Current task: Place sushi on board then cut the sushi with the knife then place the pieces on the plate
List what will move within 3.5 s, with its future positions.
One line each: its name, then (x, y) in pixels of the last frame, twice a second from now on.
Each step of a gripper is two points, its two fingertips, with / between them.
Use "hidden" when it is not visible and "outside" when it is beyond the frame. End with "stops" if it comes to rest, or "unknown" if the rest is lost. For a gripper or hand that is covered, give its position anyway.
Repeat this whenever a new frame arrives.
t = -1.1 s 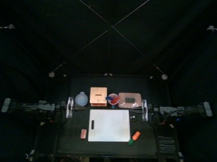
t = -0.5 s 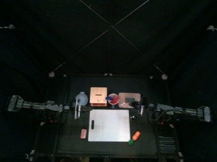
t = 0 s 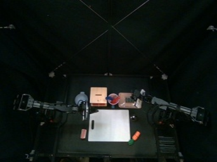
robot's right gripper: (130, 98)/(130, 96) (130, 102)/(132, 94) (129, 103)/(130, 96) (128, 103)/(129, 96) (128, 103)/(129, 97) (128, 102)/(130, 97) (126, 107)/(129, 103) (122, 115)/(127, 112)

